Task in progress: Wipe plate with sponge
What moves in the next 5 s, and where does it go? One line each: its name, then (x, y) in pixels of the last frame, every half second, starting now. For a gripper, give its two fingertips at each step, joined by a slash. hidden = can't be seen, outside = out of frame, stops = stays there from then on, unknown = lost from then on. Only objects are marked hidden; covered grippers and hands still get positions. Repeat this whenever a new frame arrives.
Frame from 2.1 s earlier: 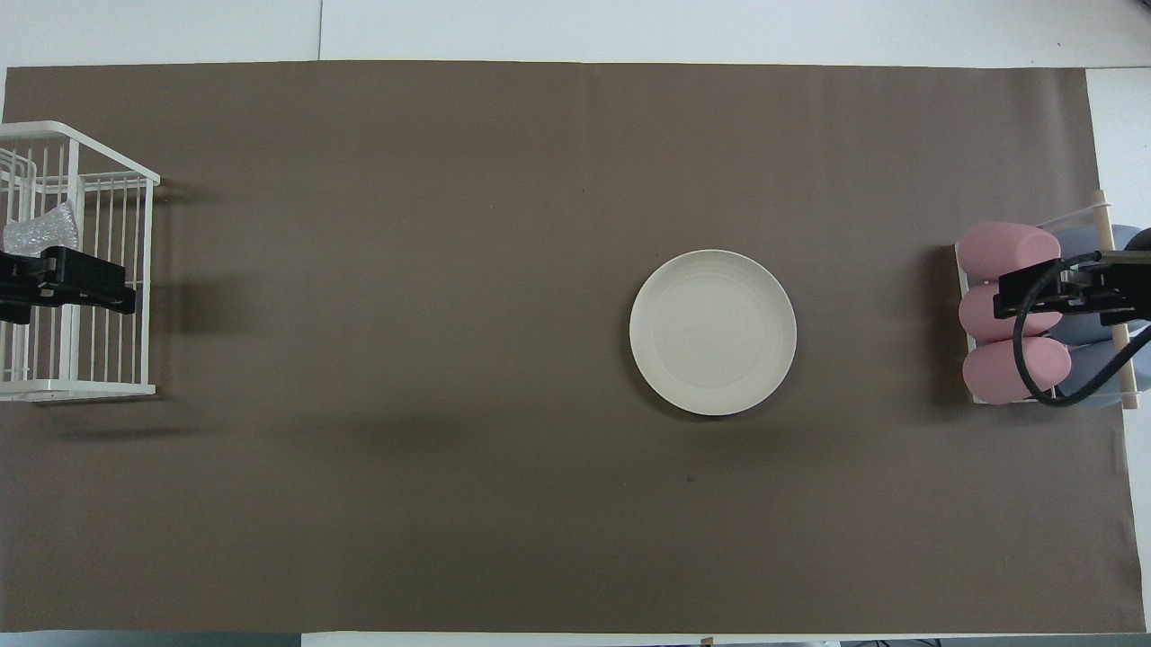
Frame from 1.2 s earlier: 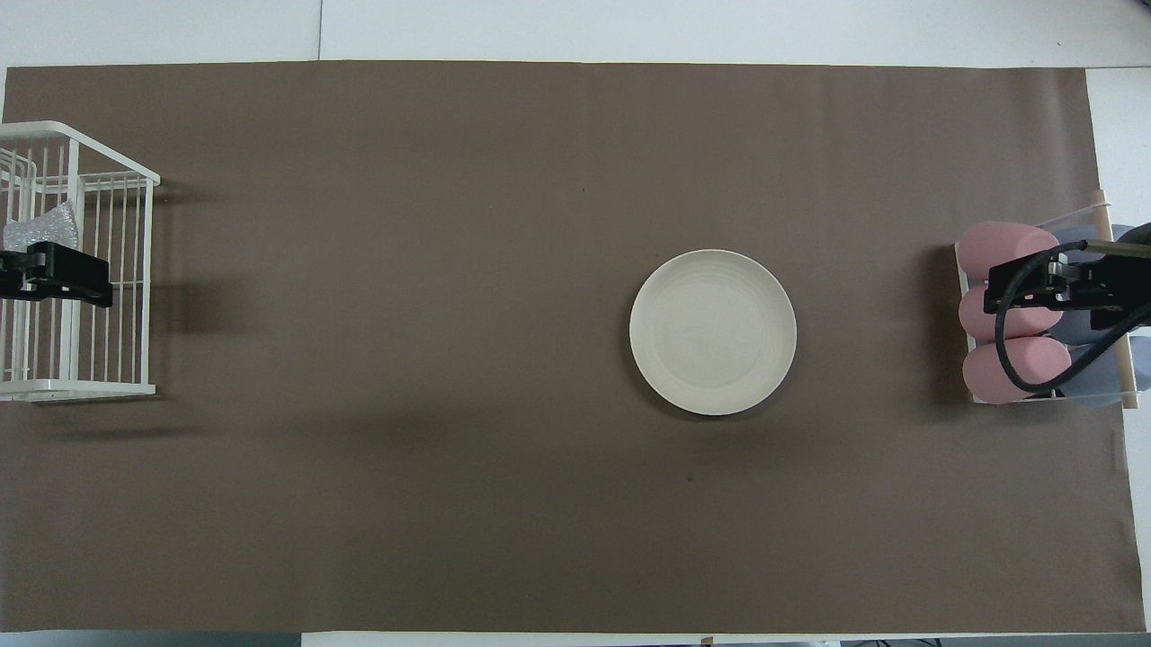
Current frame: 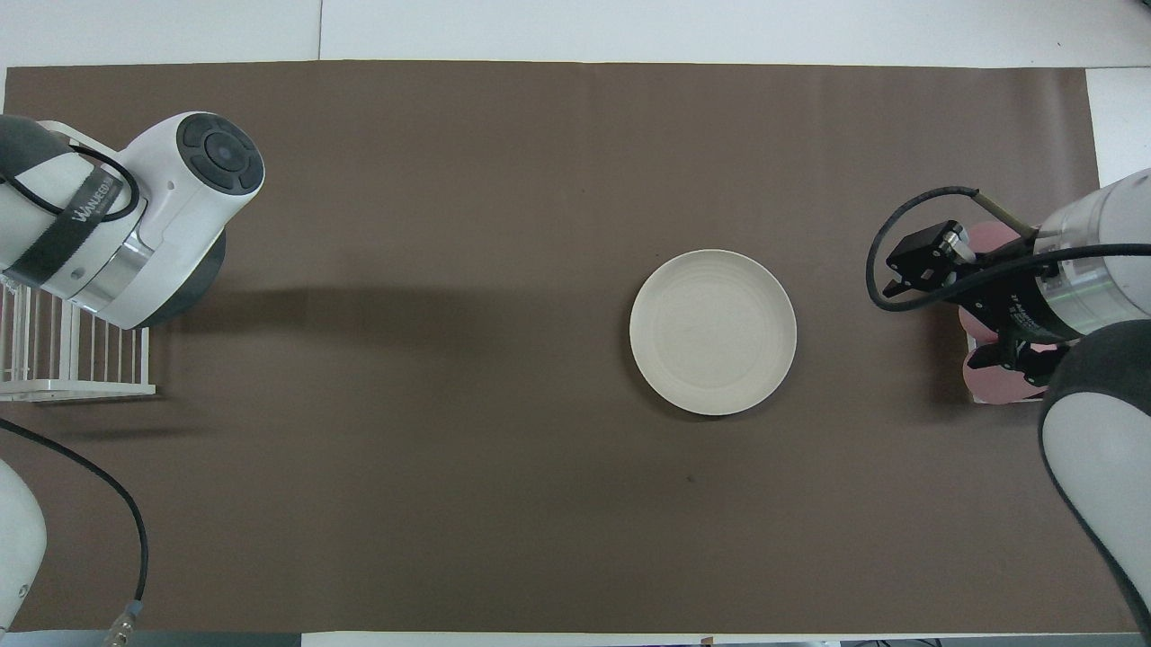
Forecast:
silver mesh sponge: hidden hidden hidden hidden (88, 267) (181, 268) (270, 299) (410, 363) (464, 382) (495, 385) (495, 386)
robot's left gripper: (117, 248)/(20, 236) (106, 243)/(11, 231) (66, 243)/(40, 241) (38, 227)/(34, 227) (94, 240)/(89, 241) (160, 242)/(157, 244) (258, 282)/(256, 285) (393, 355)/(392, 356) (441, 373)/(441, 374) (473, 376)/(472, 377) (474, 379)/(473, 380)
robot's right gripper: (972, 354)/(893, 289) (849, 354)/(810, 268) (804, 354)/(771, 268) (802, 343)/(774, 255) (741, 356)/(723, 267) (662, 361)/(659, 269) (650, 359)/(646, 271) (628, 340)/(617, 250) (575, 375)/(562, 288) (539, 417)/(527, 331) (534, 435)/(523, 351)

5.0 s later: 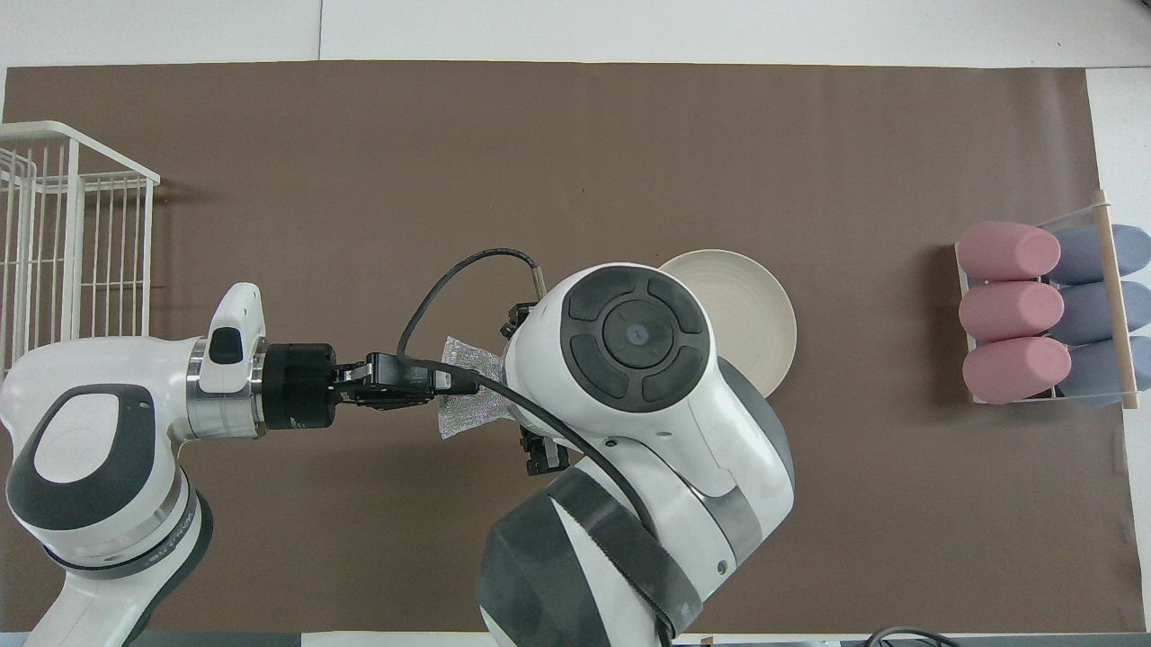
silver mesh sponge: (495, 386) (492, 390) (490, 394) (513, 382) (587, 355) (651, 372) (666, 368) (690, 363) (680, 366) (697, 360) (691, 363)
robot's left gripper: (474, 379)/(473, 380) (474, 379)/(474, 380) (477, 382)/(476, 384) (460, 371)/(454, 388) (388, 367)/(372, 382) (329, 354)/(299, 368) (320, 351)/(289, 365) (314, 349)/(283, 364) (319, 348)/(288, 365) (332, 337)/(293, 361) (355, 332)/(313, 355)
robot's right gripper: (533, 435)/(522, 353) (519, 423)/(512, 374) (515, 400)/(514, 389) (522, 403)/(521, 394) (622, 349)/(620, 341) (673, 364)/(671, 357) (685, 361)/(682, 354) (719, 346)/(716, 340) (711, 350)/(707, 344) (710, 350)/(706, 344) (734, 340)/(730, 335)

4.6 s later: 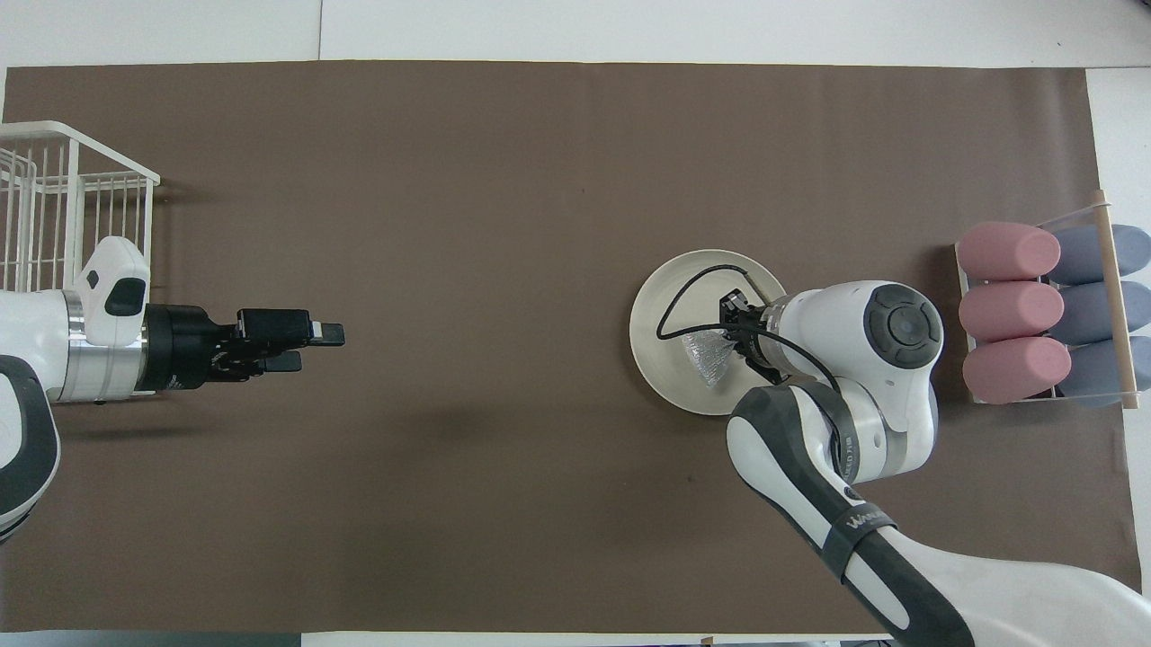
silver mesh sponge: (712, 356) (684, 366) (650, 358) (612, 358) (576, 376) (563, 390) (563, 390) (563, 391) (562, 391) (550, 374) (525, 351)
robot's left gripper: (337, 333)/(297, 359) (355, 332)/(312, 355) (348, 332)/(304, 355) (348, 332)/(304, 356) (408, 329)/(382, 358) (464, 368)/(451, 387) (545, 389)/(520, 403) (567, 389)/(552, 398) (566, 394)/(564, 395) (561, 390)/(559, 392) (522, 360)/(520, 362)
robot's right gripper: (731, 341)/(727, 336) (713, 349)/(710, 343) (686, 357)/(682, 351) (634, 346)/(632, 339) (596, 381)/(594, 373) (591, 386)/(589, 377) (591, 386)/(589, 377) (591, 386)/(589, 377) (591, 386)/(589, 377) (660, 382)/(627, 324) (938, 370)/(857, 316)

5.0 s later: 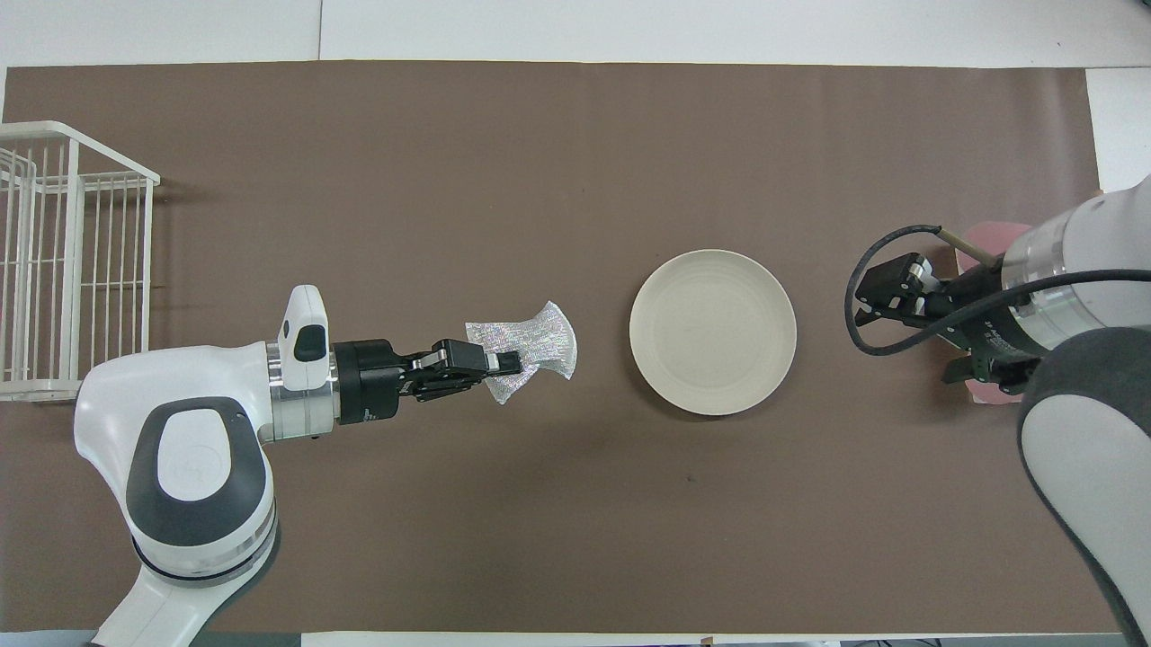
silver mesh sponge: (522, 350) (441, 326) (352, 312) (250, 327) hidden hidden hidden (36, 259) stops
robot's left gripper: (519, 359)/(517, 361) (443, 341)/(441, 343) (352, 310)/(349, 312) (234, 338)/(229, 339) (113, 323)/(106, 323) outside outside (26, 250)/(20, 249) (41, 257)/(35, 256) (67, 256)/(8, 248) (92, 252)/outside
robot's right gripper: (943, 369)/(861, 317) (1001, 339)/(913, 327) (1002, 316)/(914, 324) (1024, 277)/(938, 294) (1061, 279)/(973, 295) (1062, 283)/(969, 286) stops

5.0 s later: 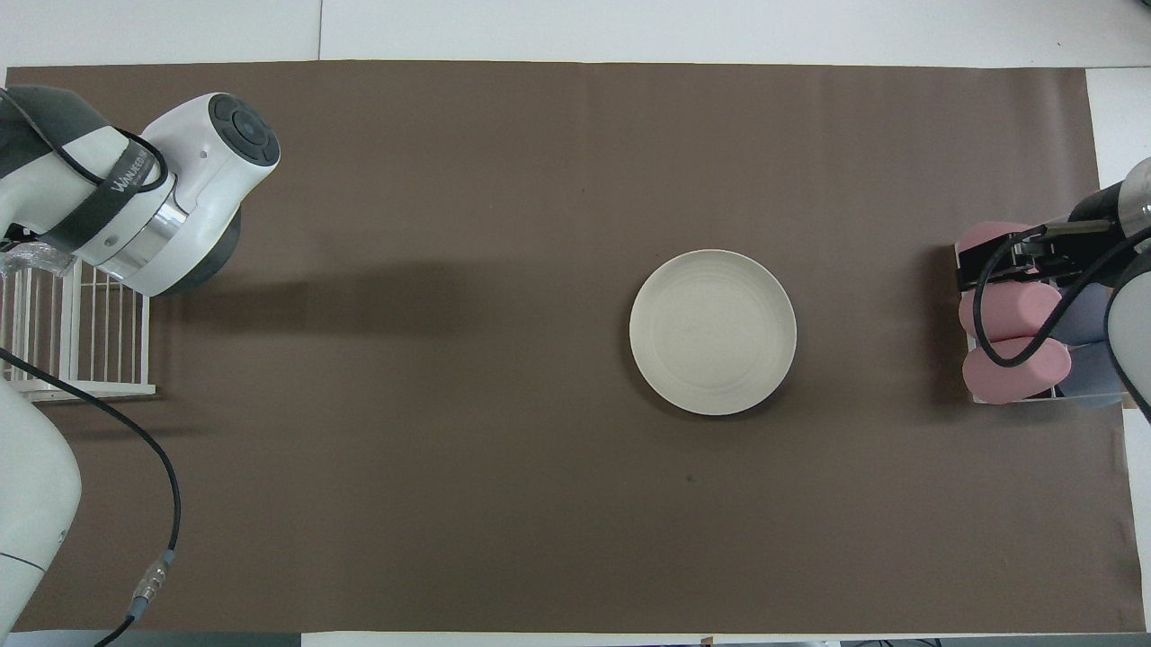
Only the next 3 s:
robot's left gripper: (90, 253)/outside (102, 241)/outside (85, 235)/outside (62, 284)/outside (114, 311)/(16, 330) (101, 298)/(0, 317) (107, 296)/(8, 315)

